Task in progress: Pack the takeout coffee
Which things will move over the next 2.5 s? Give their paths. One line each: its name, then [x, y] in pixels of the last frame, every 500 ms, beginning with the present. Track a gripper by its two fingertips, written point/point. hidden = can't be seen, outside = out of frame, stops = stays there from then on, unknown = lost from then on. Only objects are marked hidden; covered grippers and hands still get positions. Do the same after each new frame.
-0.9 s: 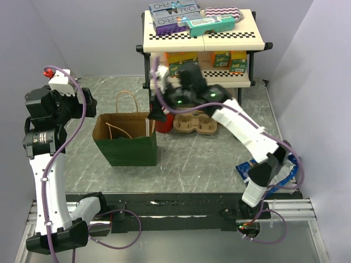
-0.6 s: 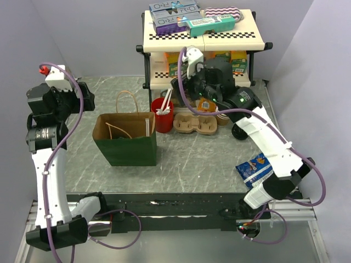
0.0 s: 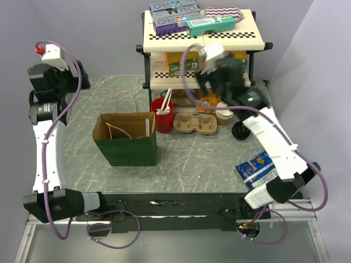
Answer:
robot's left gripper: [63, 77]/[86, 74] [32, 46]/[62, 43] stops
robot's right gripper: [205, 81]/[227, 71] [239, 34]/[271, 31] [234, 36]/[265, 31] stops

